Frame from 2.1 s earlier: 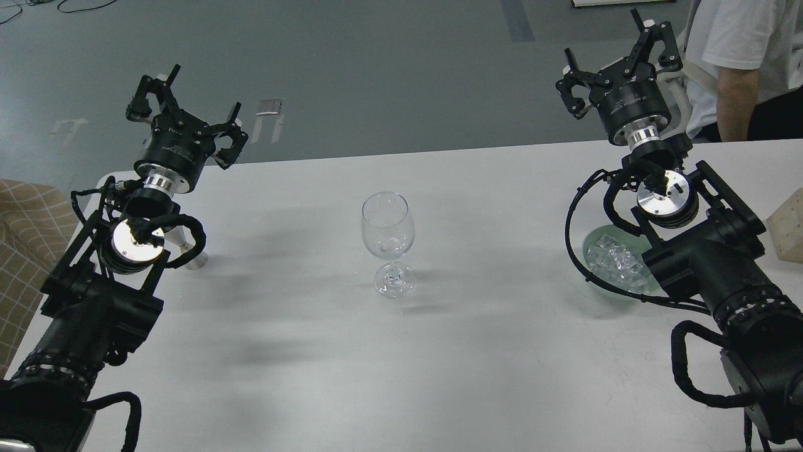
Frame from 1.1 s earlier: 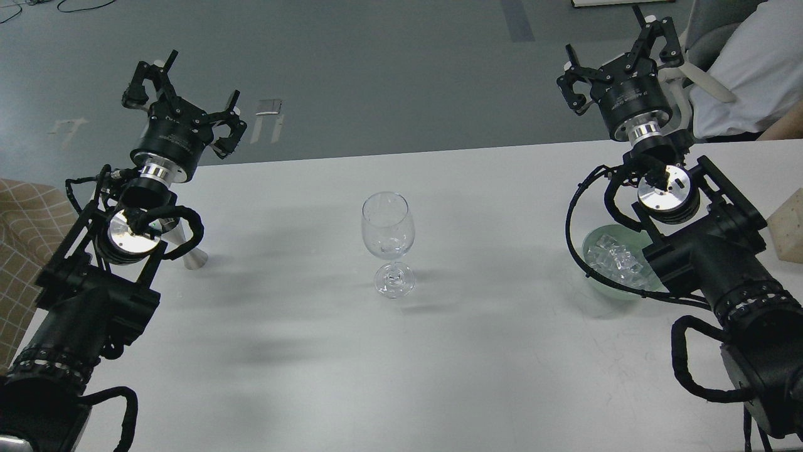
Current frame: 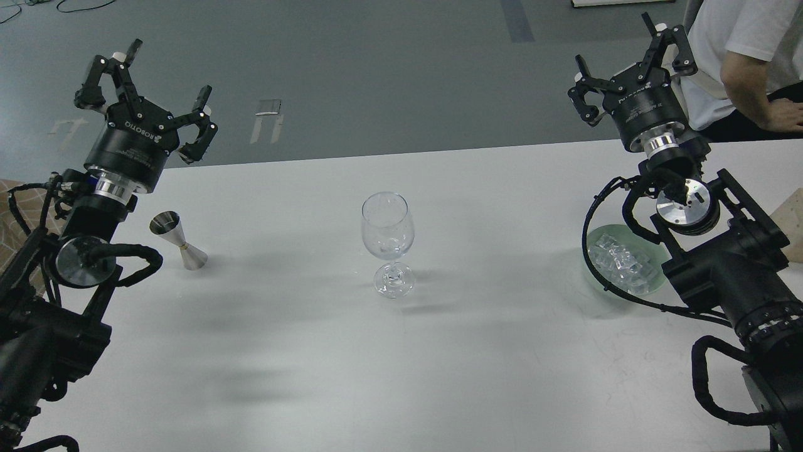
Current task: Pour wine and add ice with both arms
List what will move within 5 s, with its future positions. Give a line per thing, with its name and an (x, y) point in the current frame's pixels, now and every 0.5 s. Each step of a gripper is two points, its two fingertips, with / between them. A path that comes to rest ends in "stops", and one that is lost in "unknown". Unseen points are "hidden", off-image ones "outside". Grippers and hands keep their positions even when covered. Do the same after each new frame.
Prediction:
robot's left gripper: (142, 42)/(207, 84) (83, 103)/(155, 133) (66, 193)/(142, 215) (90, 259)/(161, 271) (122, 251)/(186, 265) (142, 253)/(194, 260) (141, 248)/(191, 250) (136, 249)/(185, 249) (143, 241)/(191, 241) (148, 242)/(195, 242) (150, 233)/(195, 233)
robot's right gripper: (640, 19)/(579, 57) (642, 38)/(582, 75) (648, 57)/(589, 92) (647, 61)/(588, 95) (645, 65)/(587, 99) (646, 69)/(588, 103) (654, 69)/(596, 102) stops

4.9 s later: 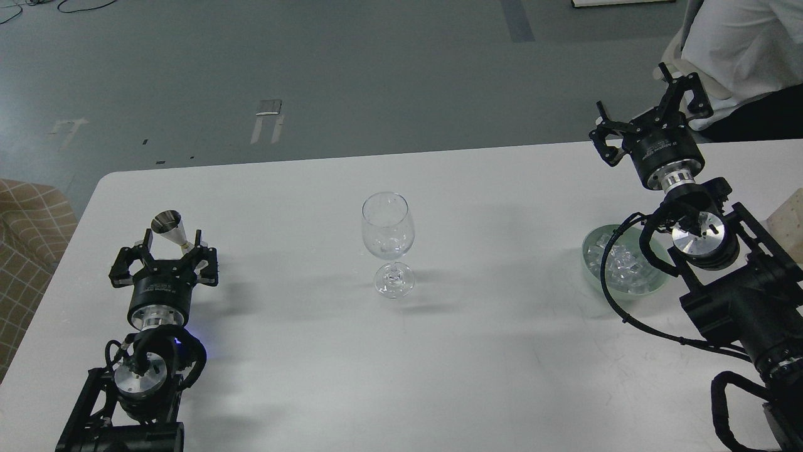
steel jigger: (178, 240) (178, 240) (176, 239) (176, 239) (176, 239) (179, 237) (181, 236) (184, 233) (183, 225) (180, 221) (177, 219)
robot's left gripper: (150, 232)/(195, 232) (141, 234)/(186, 235) (139, 229)/(183, 230) (143, 225)/(182, 227) (150, 230)/(189, 231) (165, 226)/(197, 227) (167, 224)/(195, 226) (170, 223)/(194, 224) (171, 217)/(193, 218) (171, 213)/(192, 214) (168, 215)/(186, 216)

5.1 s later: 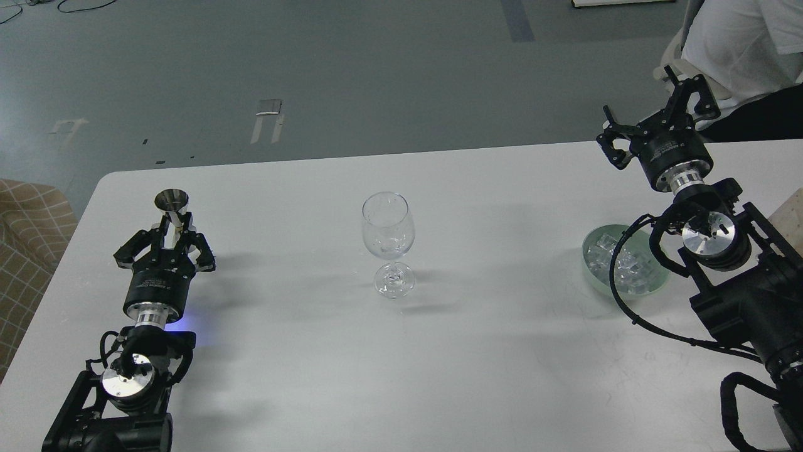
steel jigger: (177, 218) (172, 206) (166, 192) (170, 183) (210, 183) (240, 172) (294, 155) (324, 161) (336, 176) (343, 186) (342, 193)
robot's left gripper: (169, 213)/(185, 214) (165, 204)/(181, 205) (160, 196)/(175, 197) (166, 180)/(180, 182) (218, 183)/(231, 187) (244, 165)/(256, 171) (290, 147)/(301, 155) (329, 155)/(340, 164) (337, 164)/(348, 173) (343, 175)/(352, 185) (344, 182)/(351, 192)

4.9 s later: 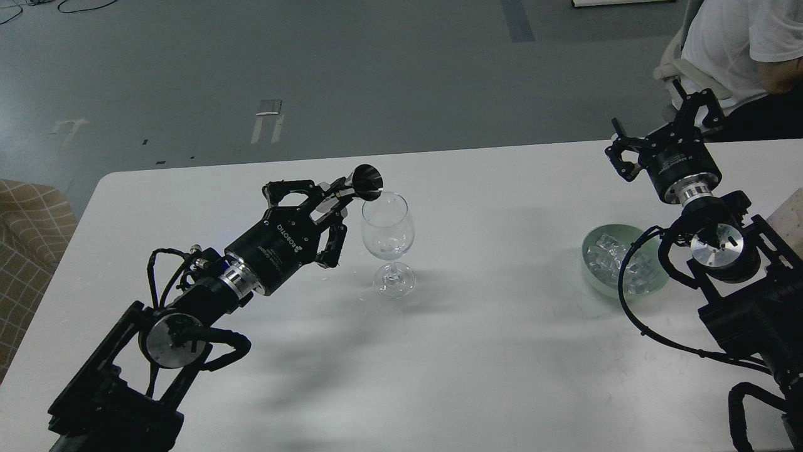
steel jigger: (343, 193) (341, 188) (338, 189) (341, 183) (339, 179) (340, 173) (340, 168) (335, 163) (329, 158) (335, 153) (338, 144)
robot's left gripper: (343, 180)/(351, 191) (343, 175)/(351, 185) (338, 177)/(343, 187) (342, 172)/(346, 182) (336, 166)/(338, 176) (344, 158)/(346, 168) (340, 154)/(340, 164) (335, 151)/(334, 160) (334, 145)/(331, 153) (345, 141)/(341, 149) (344, 133)/(340, 141)
robot's right gripper: (673, 87)/(617, 121) (678, 86)/(622, 121) (679, 87)/(623, 121) (684, 85)/(627, 120) (685, 88)/(628, 123) (686, 88)/(629, 122) (688, 87)/(631, 122) (689, 86)/(631, 121) (692, 85)/(634, 120) (699, 83)/(640, 118) (701, 83)/(642, 118)

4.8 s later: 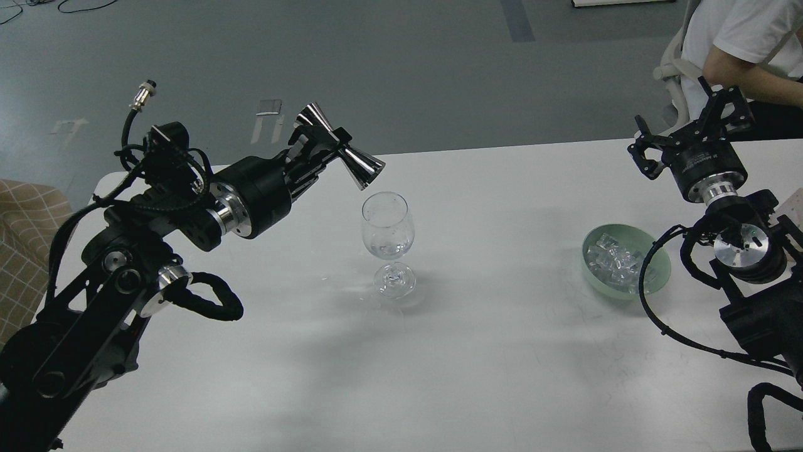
steel jigger: (339, 147) (335, 139) (266, 118) (188, 137) (153, 170) (144, 206) (149, 232) (164, 240) (168, 242) (166, 245) (163, 249)
robot's left gripper: (345, 134)/(341, 142) (345, 131)/(341, 139) (284, 95)/(287, 107) (168, 134)/(182, 142) (146, 169)/(161, 173) (135, 202)/(149, 203) (144, 235)/(157, 235) (153, 237)/(172, 237) (152, 239)/(177, 239) (142, 236)/(194, 238) (117, 228)/(179, 233)
robot's right gripper: (699, 83)/(641, 119) (710, 82)/(650, 116) (711, 87)/(652, 122) (710, 95)/(652, 129) (709, 114)/(652, 147) (708, 115)/(652, 148) (705, 117)/(649, 150) (704, 119)/(648, 151) (704, 120)/(648, 152) (707, 124)/(651, 157) (707, 126)/(652, 158)

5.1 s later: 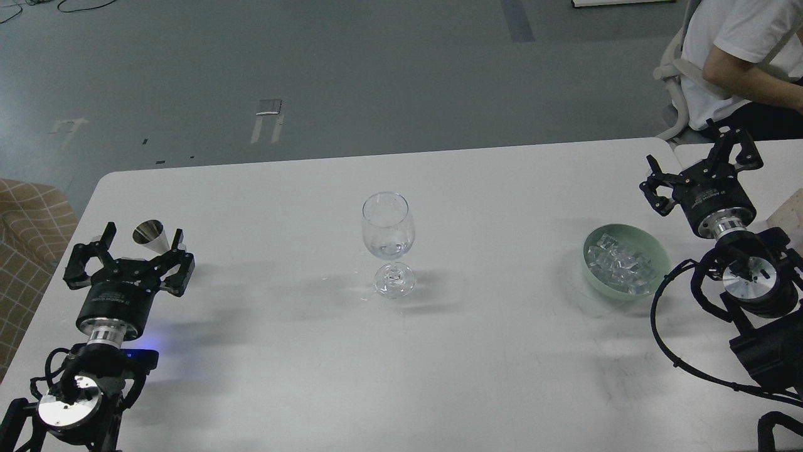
robot's left gripper: (99, 219)/(164, 226) (40, 140)/(122, 172) (81, 59)/(135, 115) (65, 15)/(127, 66) (120, 41)/(185, 79) (149, 41)/(212, 77) (157, 50)/(220, 85) (165, 65)/(226, 98) (162, 75)/(222, 107) stops
robot's right gripper: (707, 127)/(652, 159) (708, 117)/(651, 150) (768, 94)/(708, 134) (764, 68)/(707, 114) (709, 26)/(699, 80) (644, 63)/(683, 77) (608, 177)/(645, 170) (615, 245)/(651, 236) (615, 263)/(651, 255) (610, 267)/(638, 261) (617, 265)/(636, 261)

